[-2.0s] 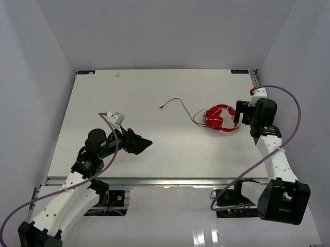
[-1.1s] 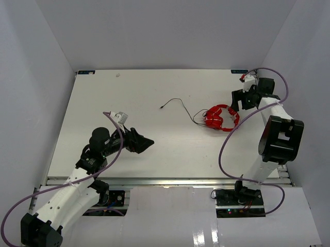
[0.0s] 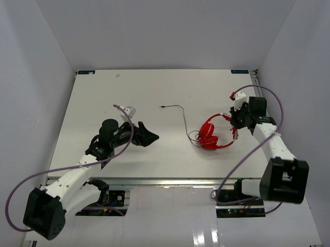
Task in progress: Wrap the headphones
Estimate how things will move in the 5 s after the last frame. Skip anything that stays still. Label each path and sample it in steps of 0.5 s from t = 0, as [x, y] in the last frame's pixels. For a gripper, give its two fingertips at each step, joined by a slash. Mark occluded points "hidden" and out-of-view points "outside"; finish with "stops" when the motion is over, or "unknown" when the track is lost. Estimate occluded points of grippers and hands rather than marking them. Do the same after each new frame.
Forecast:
red wired headphones: [217, 132] [210, 108] [206, 89] [204, 90] [215, 80] [213, 94] [201, 133] [207, 124] [201, 111] [193, 104] [196, 87]
robot's left gripper: [149, 133]/[159, 136] [170, 127]/[178, 139] [187, 120]/[195, 135] [195, 116]/[202, 131] [199, 126]/[200, 128] [193, 122]/[193, 122] [180, 105]/[180, 106] [180, 114]/[180, 114] [193, 109]/[193, 109] [207, 107]/[209, 107] [200, 122]/[206, 131]
robot's right gripper: [231, 121]/[232, 121] [225, 95]/[225, 94] [225, 74]/[226, 74] [224, 77]/[224, 77] [233, 72]/[234, 72] [228, 83]/[229, 83] [207, 113]/[207, 113] [222, 105]/[223, 105] [220, 98]/[221, 98] [213, 96]/[214, 96] [217, 83]/[218, 83]

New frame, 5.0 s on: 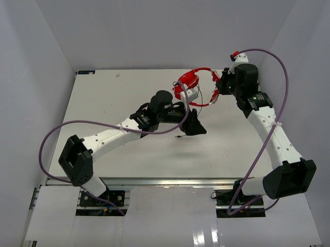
red wired headphones: [196, 87] [196, 89] [195, 91] [199, 92] [206, 103] [208, 121] [205, 118] [200, 114] [197, 113] [198, 110] [200, 108]
robot's left gripper: [200, 123]/[206, 131] [177, 138]/[185, 151] [194, 124]/[199, 131] [187, 136]/[187, 136] [176, 118]/[176, 118] [173, 88]/[173, 88] [199, 105]/[199, 105] [203, 107]/[203, 107] [199, 114]/[203, 112] [200, 124]/[208, 120] [190, 142]/[203, 138]
robot's right gripper: [217, 83]/[218, 83] [216, 86]/[216, 86] [214, 86]/[215, 86] [219, 86]/[219, 86] [218, 92]/[218, 92] [224, 110]/[225, 109] [225, 106]/[226, 106] [218, 108]/[219, 108] [215, 111]/[216, 111] [214, 109]/[215, 109] [217, 108]/[218, 109]

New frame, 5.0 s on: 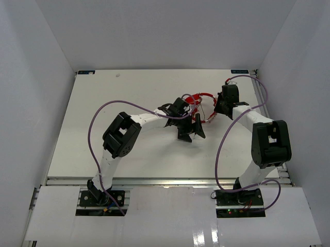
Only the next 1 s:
robot's left gripper: [192, 140]/[204, 137] [182, 134]/[195, 136] [160, 118]/[174, 126]
robot's right gripper: [217, 108]/[217, 109] [214, 109]/[220, 110] [217, 113]/[232, 113]

